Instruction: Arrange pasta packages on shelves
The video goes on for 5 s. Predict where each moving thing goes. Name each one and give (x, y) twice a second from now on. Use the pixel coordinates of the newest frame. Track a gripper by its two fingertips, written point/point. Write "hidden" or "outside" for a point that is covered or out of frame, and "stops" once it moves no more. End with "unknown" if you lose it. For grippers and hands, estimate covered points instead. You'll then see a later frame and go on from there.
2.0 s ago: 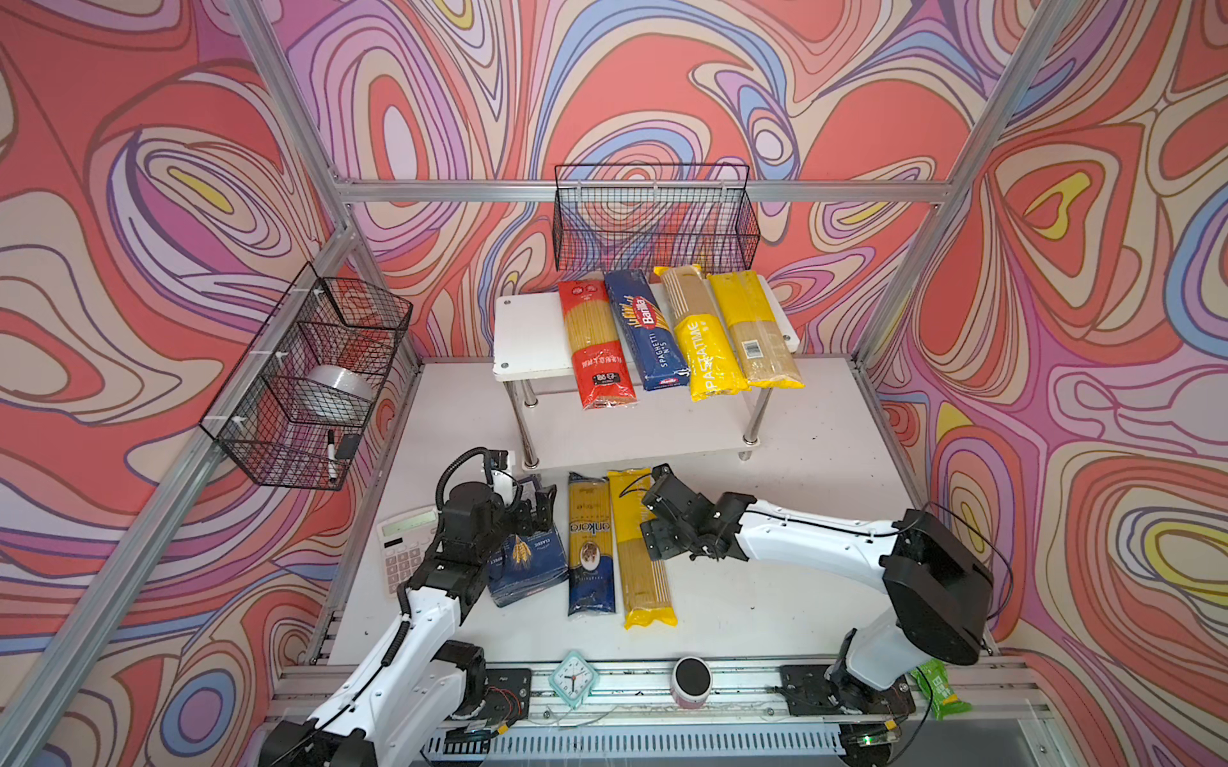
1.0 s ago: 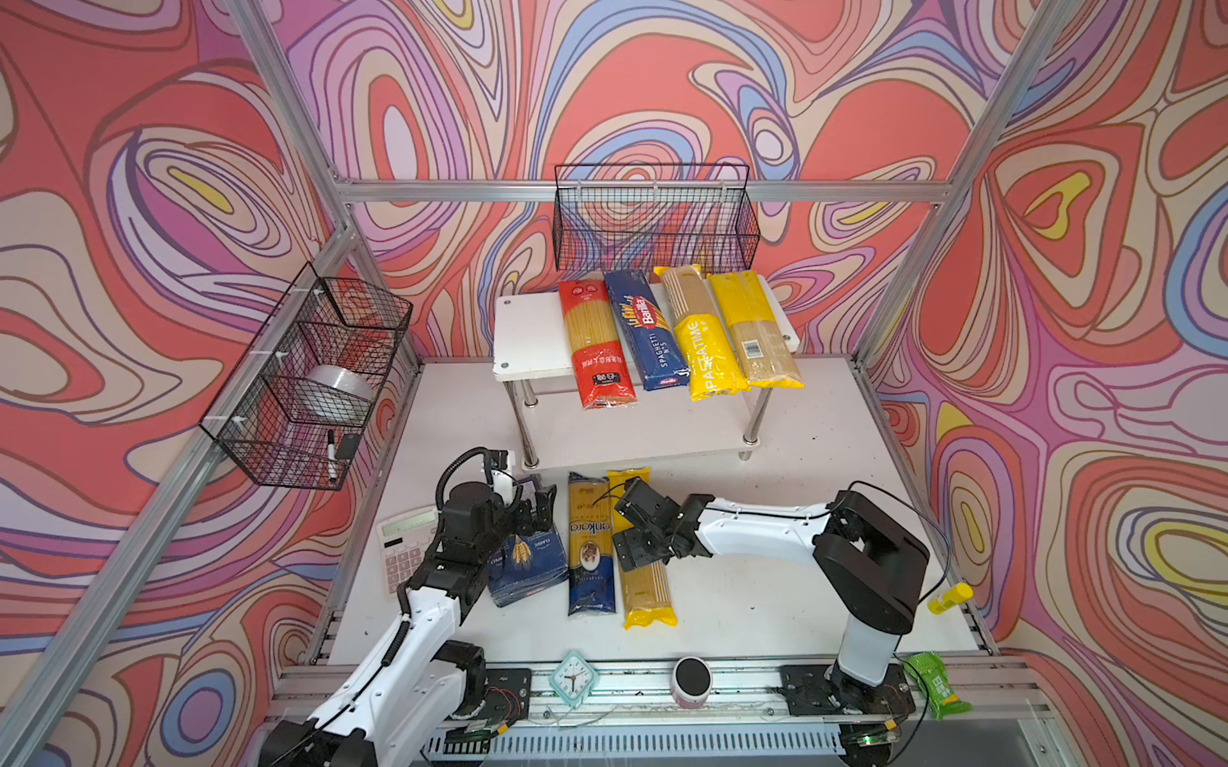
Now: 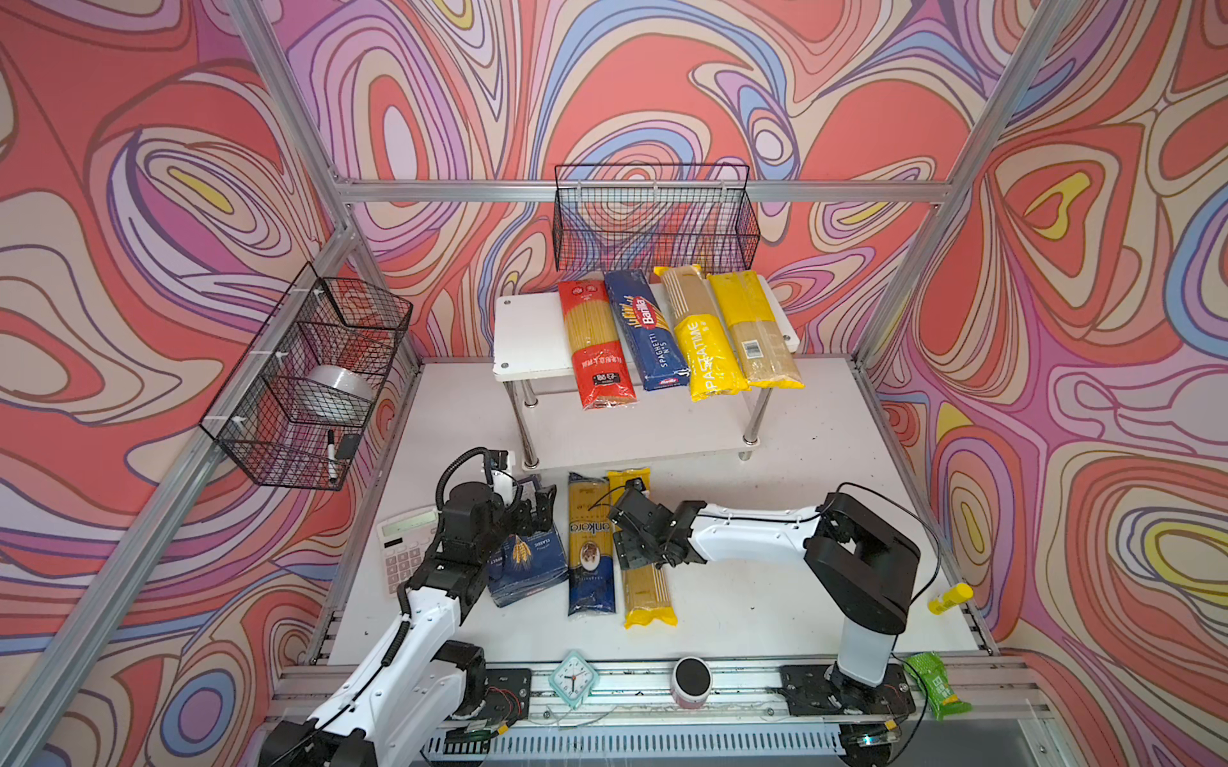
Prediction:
yellow spaghetti bag: (639, 546) (641, 544) (642, 545) (646, 549) (651, 534) (677, 502) (700, 473) (708, 453) (709, 430) (714, 421) (715, 418)
robot's right gripper: (622, 550)/(657, 539) (630, 547)/(652, 541) (633, 544)/(645, 541) (639, 549)/(648, 547) (644, 532)/(652, 530) (673, 501)/(680, 500) (698, 470)/(705, 469) (703, 453)/(710, 453) (704, 430)/(711, 430) (711, 423)/(718, 422) (707, 413)/(724, 412)

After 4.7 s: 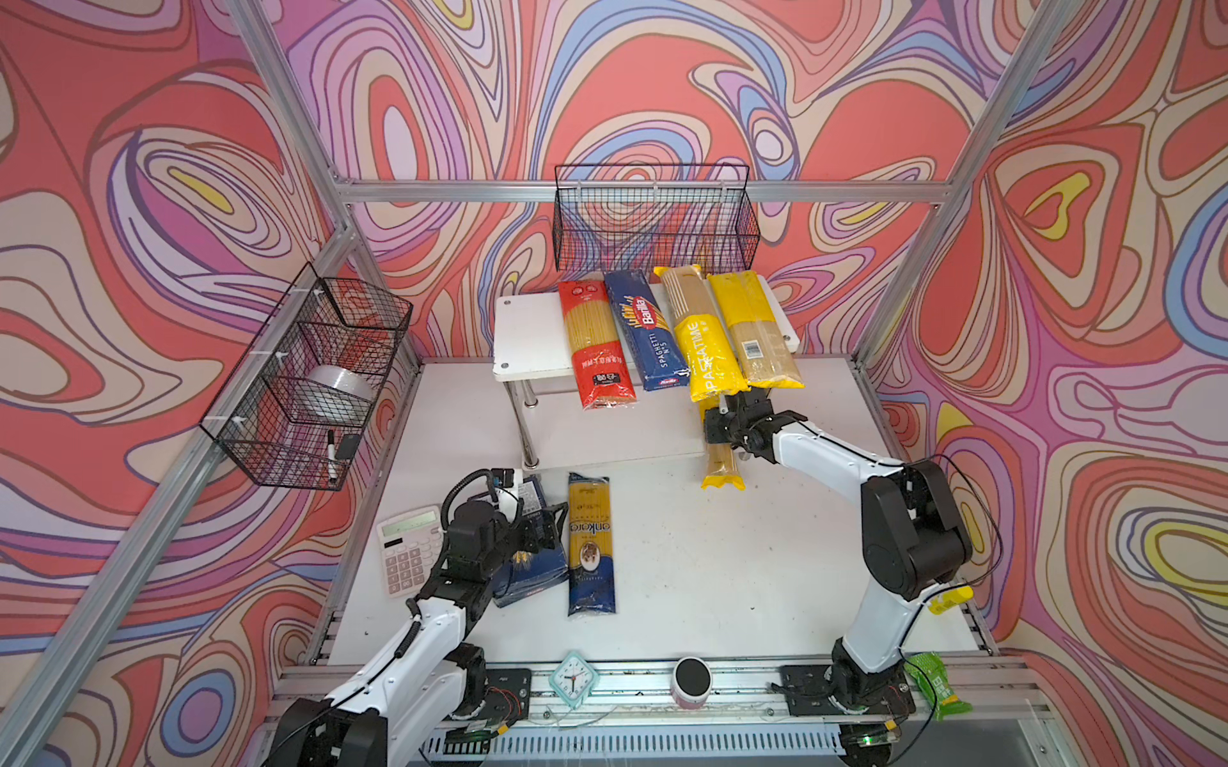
robot's right gripper: (711, 421)/(719, 420) (706, 414)/(727, 414) (718, 441)/(740, 444) (711, 489)/(730, 493) (702, 493)/(718, 498) (699, 481)/(716, 487) (701, 462)/(720, 469) (707, 462)/(727, 468) (667, 508)/(692, 507) (616, 551)/(644, 541) (574, 569)/(611, 550)

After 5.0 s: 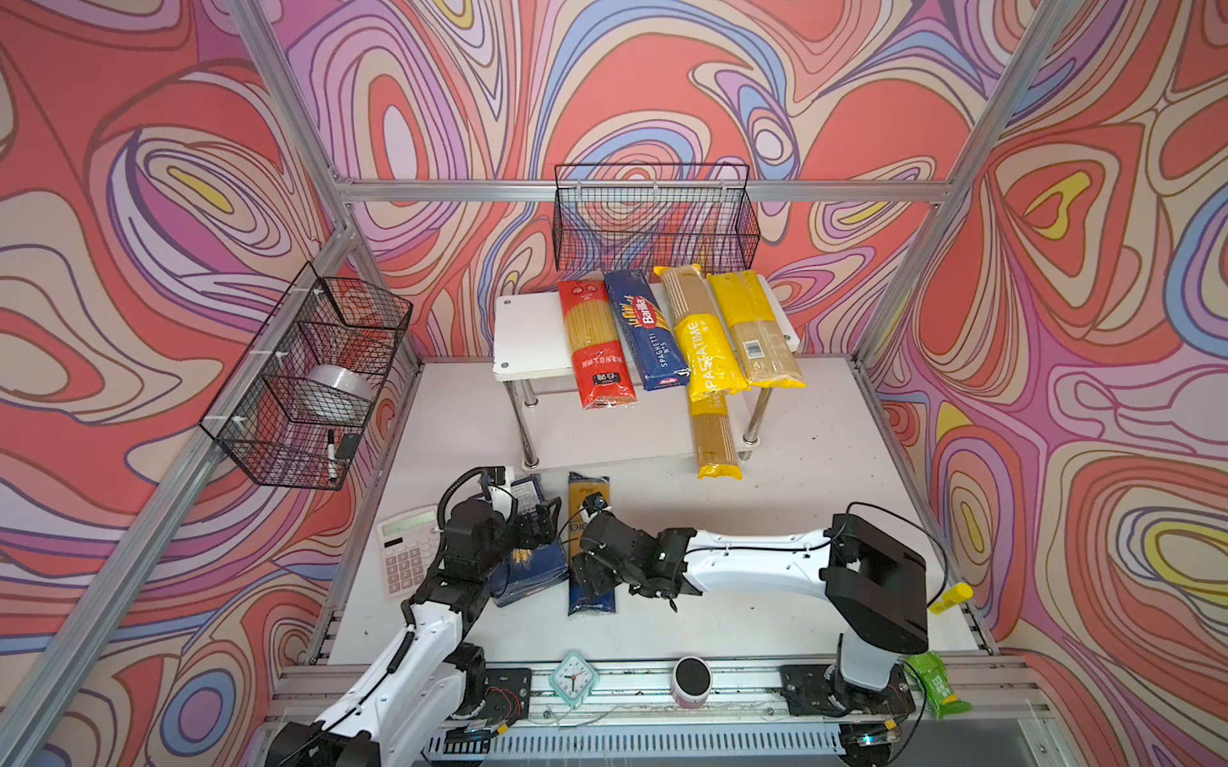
blue and yellow spaghetti bag: (591, 543) (593, 542) (594, 541) (605, 539) (608, 539) (608, 539) (608, 539) (609, 538) (616, 540) (627, 541) (632, 532)
robot's right gripper: (574, 569)/(611, 550) (574, 570)/(614, 552) (576, 572)/(615, 552) (612, 565)/(651, 548) (594, 558)/(630, 532) (595, 565)/(630, 538) (596, 561)/(630, 538) (604, 557)/(628, 542) (620, 557)/(631, 550) (630, 556)/(640, 550) (637, 545)/(646, 540)

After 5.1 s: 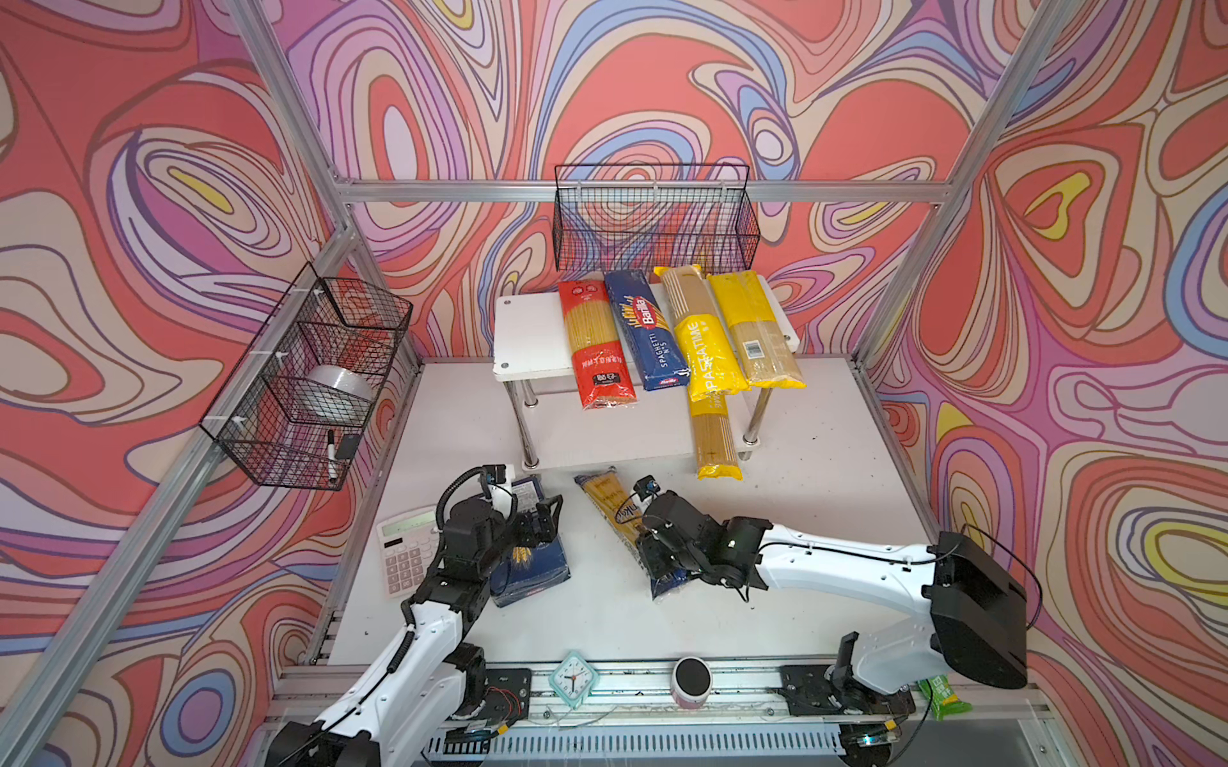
blue and yellow spaghetti bag: (633, 529) (643, 508) (656, 466) (663, 445) (668, 426) stops
robot's right gripper: (638, 543)/(647, 537) (648, 521)/(658, 516) (658, 479)/(668, 476) (661, 459)/(671, 457) (667, 444)/(677, 443) (667, 444)/(676, 444) (658, 429)/(680, 430) (663, 464)/(680, 463) (659, 507)/(674, 505) (647, 506)/(662, 504) (641, 496)/(656, 493)

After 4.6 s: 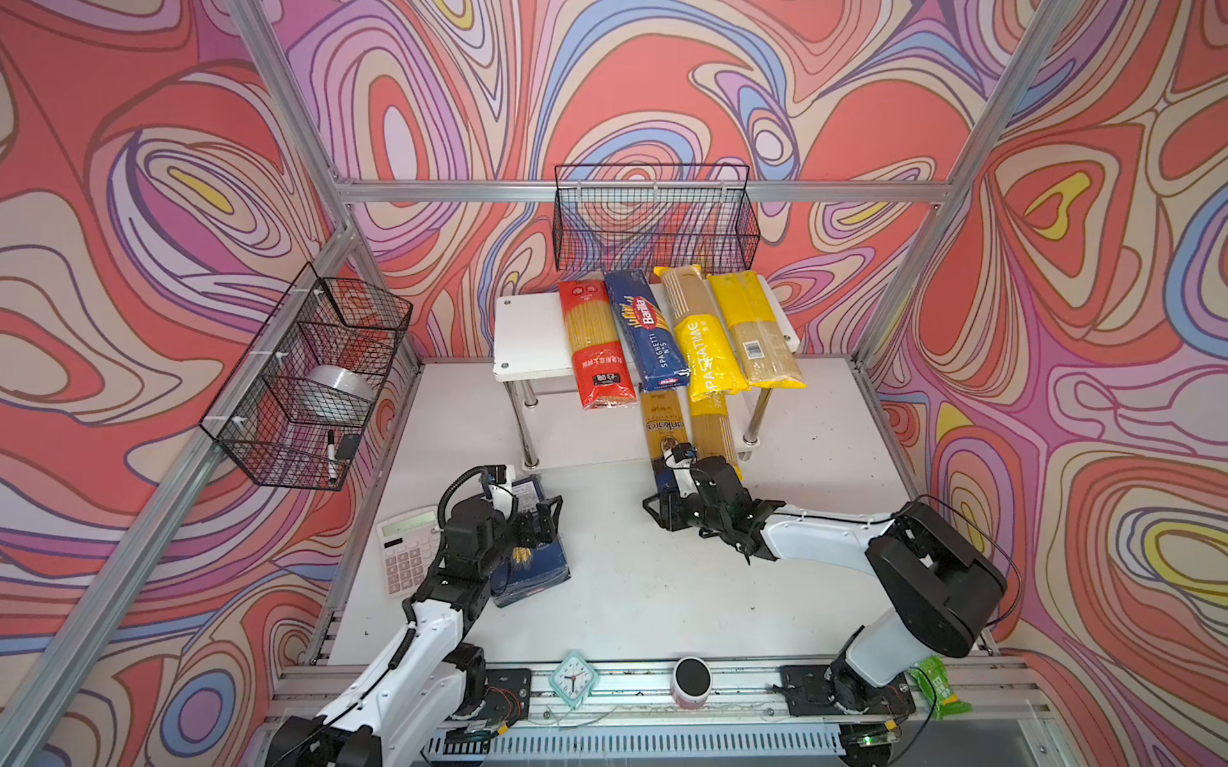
dark blue pasta box: (520, 541) (520, 541) (520, 541) (520, 541) (520, 541) (520, 541) (520, 541) (523, 539) (539, 530) stops
robot's left gripper: (518, 498)/(560, 500) (518, 498)/(560, 499) (509, 497)/(552, 494) (478, 513)/(526, 497) (480, 546)/(526, 524) (506, 549)/(546, 527) (471, 562)/(516, 535) (489, 572)/(533, 548) (531, 577)/(577, 566) (496, 519)/(548, 510) (480, 498)/(529, 487)
robot's right gripper: (644, 503)/(660, 500) (641, 496)/(656, 493) (634, 500)/(651, 494) (616, 512)/(632, 503) (601, 525)/(616, 514) (595, 521)/(609, 510) (594, 524)/(609, 513) (595, 521)/(612, 510) (596, 520)/(613, 510) (602, 522)/(620, 514) (597, 556)/(613, 550)

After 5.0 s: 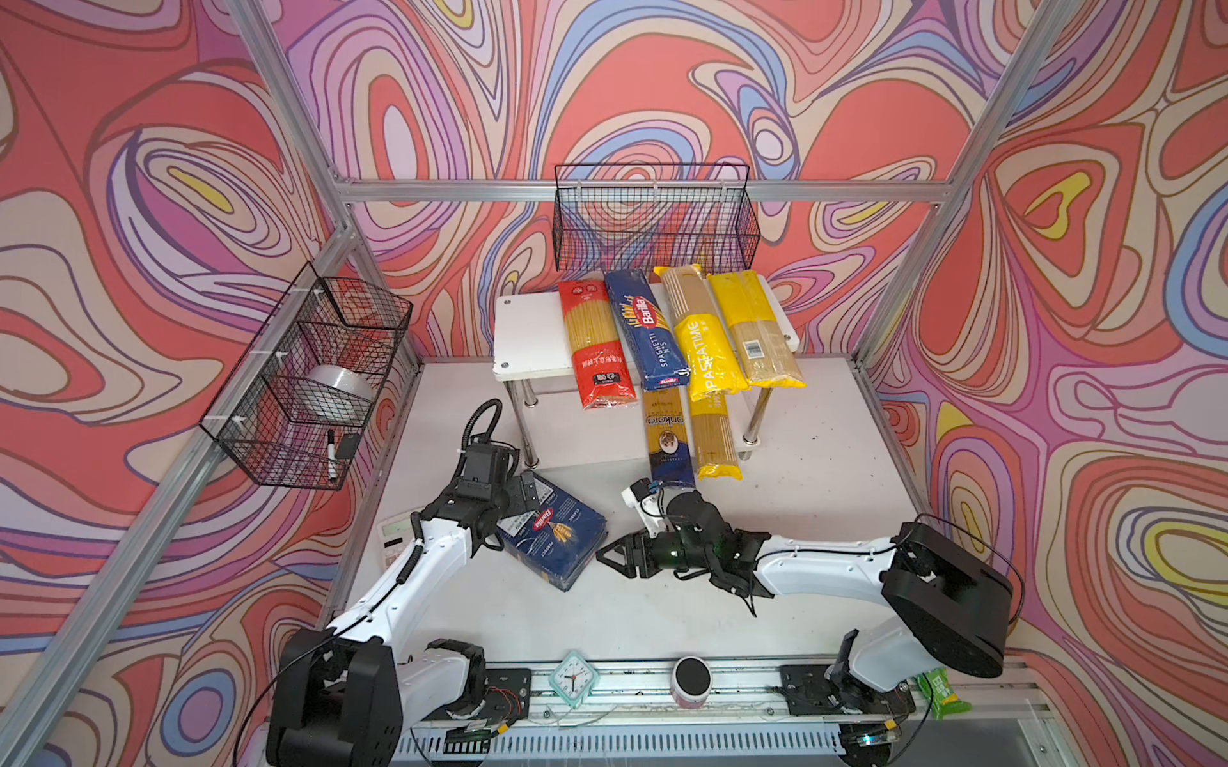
dark blue pasta box: (547, 527) (552, 529) (563, 531) (569, 533) (570, 533) (570, 530) (568, 528) (567, 526) (569, 523) (575, 514) (580, 500)
robot's left gripper: (480, 498)/(529, 487) (502, 496)/(546, 486) (517, 513)/(557, 500) (524, 551)/(566, 537) (522, 551)/(564, 538) (523, 558)/(565, 545) (524, 554)/(566, 543) (524, 538)/(567, 527) (526, 531)/(569, 521) (530, 518)/(574, 510) (534, 505)/(579, 498)
robot's right gripper: (597, 556)/(613, 550) (586, 572)/(602, 564) (589, 560)/(609, 552) (597, 537)/(620, 531) (600, 537)/(624, 530) (594, 534)/(617, 529) (586, 519)/(607, 516) (586, 514)/(607, 512) (587, 506)/(608, 503) (592, 504)/(614, 499) (597, 495)/(619, 488)

